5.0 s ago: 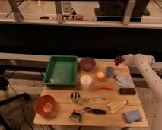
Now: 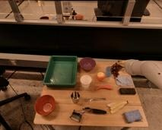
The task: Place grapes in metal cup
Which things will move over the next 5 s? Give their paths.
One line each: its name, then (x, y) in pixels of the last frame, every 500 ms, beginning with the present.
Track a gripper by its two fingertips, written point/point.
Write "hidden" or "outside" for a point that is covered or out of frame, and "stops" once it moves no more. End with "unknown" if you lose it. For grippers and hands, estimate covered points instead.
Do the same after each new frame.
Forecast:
bunch of red grapes: (116, 70) (113, 72) (111, 74) (108, 77) (106, 79) (103, 81) (101, 84) (98, 86) (96, 89) (93, 91) (91, 93)
robot's right gripper: (117, 65)/(116, 64) (116, 67)/(115, 65) (114, 68)/(114, 67) (113, 70)/(113, 69) (111, 72)/(111, 70) (109, 74)/(108, 73) (106, 76)/(105, 75) (103, 78)/(103, 77) (99, 81)/(98, 80) (94, 85)/(93, 84) (89, 88)/(88, 87)

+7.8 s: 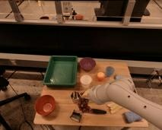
bunch of red grapes: (84, 104) (83, 103) (77, 101) (75, 99) (75, 98) (74, 96) (74, 95) stops
robot's right gripper: (83, 98)/(82, 97) (82, 96)/(81, 95) (76, 95)/(75, 94) (73, 93)/(72, 93) (73, 92)/(72, 91) (72, 90)/(71, 89) (71, 89)/(70, 89) (71, 89)/(70, 88) (73, 89)/(72, 88) stops

